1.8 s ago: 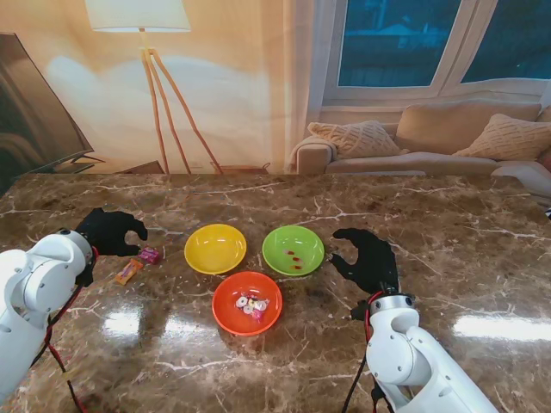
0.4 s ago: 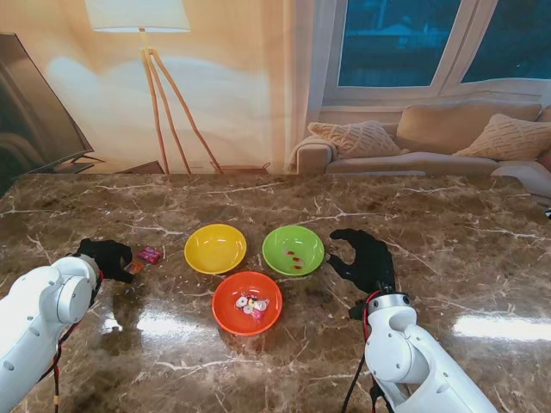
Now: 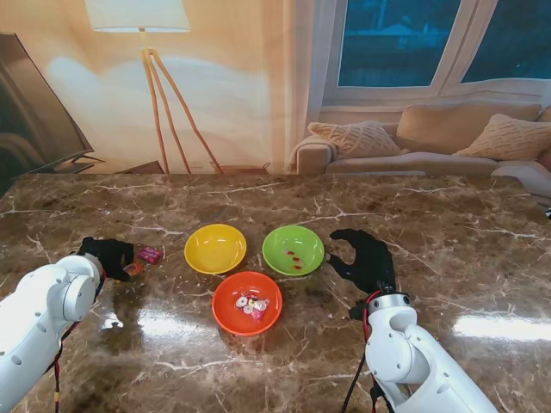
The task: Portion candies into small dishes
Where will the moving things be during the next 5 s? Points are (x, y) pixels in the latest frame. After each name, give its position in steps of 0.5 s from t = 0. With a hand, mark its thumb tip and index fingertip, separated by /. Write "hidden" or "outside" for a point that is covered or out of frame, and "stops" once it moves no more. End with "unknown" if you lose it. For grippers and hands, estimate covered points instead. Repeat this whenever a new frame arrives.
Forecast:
orange wrapped candy: (130, 271) (128, 272) (126, 274) (125, 273) (123, 278) (120, 279) (128, 254) (188, 223) (205, 237) (215, 251) (221, 259)
left black-gloved robot hand: (128, 278)/(131, 262) (127, 281)/(130, 263) (128, 277)/(130, 265) (124, 278)/(129, 268) (120, 282)/(126, 273) (116, 283)/(122, 274) (123, 259)/(129, 250) (184, 225)/(190, 219) (181, 232)/(189, 223) (165, 236)/(175, 225) (152, 244)/(167, 228)

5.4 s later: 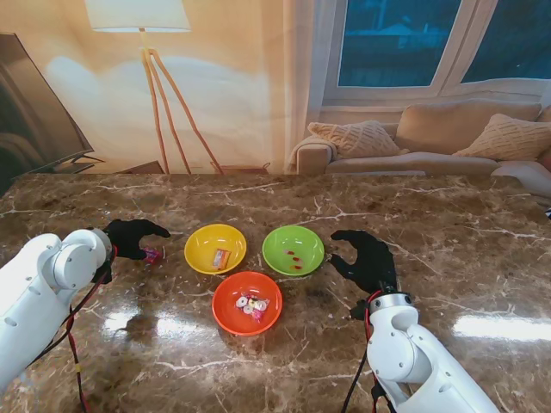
magenta wrapped candy: (150, 255) (150, 254) (150, 254) (149, 254) (150, 254) (148, 257) (145, 262) (142, 252) (173, 232) (207, 242) (219, 246)
left black-gloved robot hand: (146, 255)/(169, 236) (146, 259)/(164, 243) (146, 263)/(160, 250) (148, 261)/(157, 252) (150, 260)/(157, 254) (147, 261)/(155, 255) (143, 265)/(150, 258) (140, 256)/(146, 247) (172, 236)/(178, 227) (202, 238)/(207, 227) (217, 235)/(217, 218)

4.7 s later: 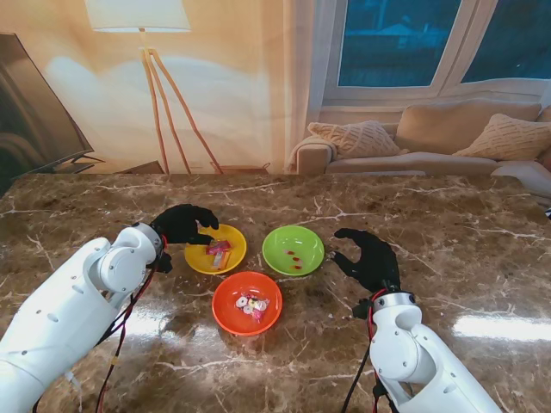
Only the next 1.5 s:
left black-gloved robot hand: (212, 240)/(216, 228) (220, 232)/(217, 213) (231, 253)/(226, 232) (237, 265)/(233, 242)
right black-gloved robot hand: (331, 255)/(334, 234) (328, 256)/(331, 235) (321, 259)/(325, 238) (316, 262)/(320, 240)

